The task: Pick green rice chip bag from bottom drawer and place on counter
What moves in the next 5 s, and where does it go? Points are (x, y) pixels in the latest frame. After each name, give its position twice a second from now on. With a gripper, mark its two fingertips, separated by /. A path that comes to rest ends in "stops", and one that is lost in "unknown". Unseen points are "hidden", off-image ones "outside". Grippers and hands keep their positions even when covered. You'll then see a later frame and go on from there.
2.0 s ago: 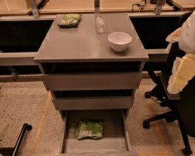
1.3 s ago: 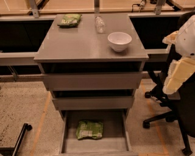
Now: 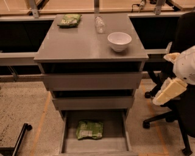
white gripper with yellow fingers: (155, 102)/(165, 57) (146, 113)/(160, 74) (140, 117)/(156, 82) (137, 119)/(153, 86) (126, 125)/(143, 96) (122, 127)/(137, 101) (118, 130)/(134, 106) (116, 134)/(131, 111) (112, 136)/(127, 113) (109, 137)/(124, 114) (109, 137)/(124, 115)

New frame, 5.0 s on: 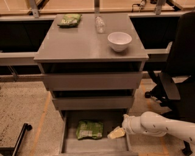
green rice chip bag: (90, 130) (90, 130) (90, 130) (90, 130) (90, 130) (90, 130) (90, 130) (89, 130) (88, 130) (86, 131) (85, 134)
white gripper with yellow fingers: (109, 137)/(124, 115) (103, 136)/(119, 116) (100, 136)/(115, 118) (98, 136)/(113, 119) (97, 136)/(112, 120) (95, 135)/(109, 121) (94, 134)/(105, 122) (92, 134)/(102, 124) (92, 135)/(99, 126) (92, 134)/(95, 131) (93, 134)/(95, 131)

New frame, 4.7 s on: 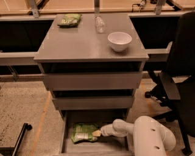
green rice chip bag: (85, 133) (85, 134) (88, 135) (92, 135) (98, 134) (103, 131) (108, 118) (111, 109) (110, 111) (110, 113) (110, 104)
white gripper with yellow fingers: (93, 134)/(94, 131) (93, 134)/(95, 131) (95, 132)/(97, 130) (99, 131)/(101, 128) (105, 130)/(106, 127) (110, 127)/(112, 123) (116, 114)/(118, 110) (119, 105)/(122, 101) (119, 106)/(122, 102) (120, 108)/(123, 103) (121, 99)/(124, 93)

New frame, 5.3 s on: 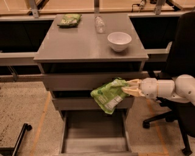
green rice chip bag: (110, 95) (110, 95) (107, 89) (102, 76) (98, 66) (93, 57) (89, 48) (81, 28) (78, 22) (78, 21) (78, 24)
white gripper with yellow fingers: (122, 89)/(124, 83) (122, 89)/(124, 84) (119, 83)/(121, 77) (111, 68)/(112, 61) (105, 57)/(106, 50) (101, 49)/(102, 40) (97, 40)/(97, 31) (89, 20)/(90, 10) (85, 14)/(86, 4) (84, 14)/(84, 5) (83, 18)/(83, 10)

